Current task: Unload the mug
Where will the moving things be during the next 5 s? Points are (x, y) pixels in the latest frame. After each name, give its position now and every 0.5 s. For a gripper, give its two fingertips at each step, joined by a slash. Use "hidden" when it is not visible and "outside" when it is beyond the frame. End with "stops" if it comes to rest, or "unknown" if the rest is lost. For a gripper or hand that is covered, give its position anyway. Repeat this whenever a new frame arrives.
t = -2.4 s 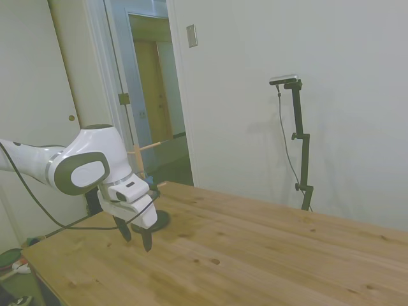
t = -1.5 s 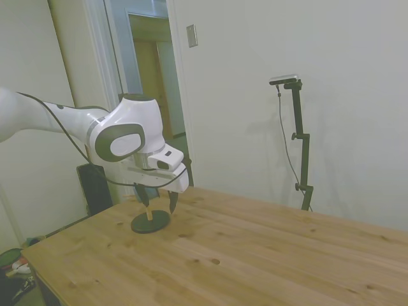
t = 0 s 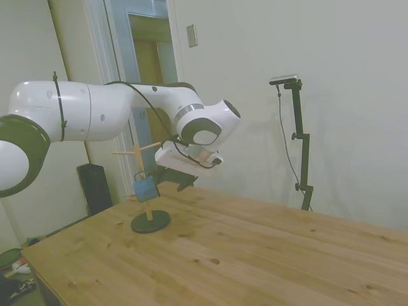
gripper: (178, 189)/(155, 184) (179, 187)/(160, 183) (169, 184)/(152, 180) (163, 186)/(146, 181) (158, 187)/(142, 181) (155, 188)/(139, 182) (153, 190)/(138, 184) (151, 190)/(139, 185) (146, 188)/(142, 186) (145, 187)/(145, 187) (145, 184)/(145, 184)

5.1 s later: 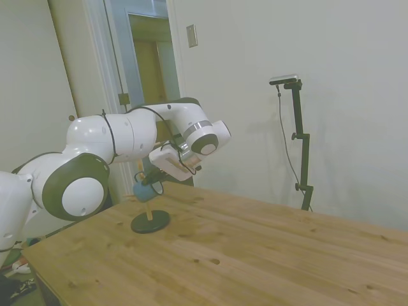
blue mug: (147, 189) (149, 188) (150, 187) (148, 186) (148, 188) (167, 201) (200, 215) (218, 217) (221, 226) (223, 234) (223, 235)
gripper: (145, 184)/(145, 184) (144, 181)/(143, 181) (146, 180)/(146, 180) (145, 179)/(145, 179) (141, 179)/(141, 179) (156, 188)/(155, 187) (191, 212)/(190, 212) (205, 212)/(204, 212) (209, 225)/(209, 225) (211, 233)/(211, 233) (211, 234)/(211, 234)

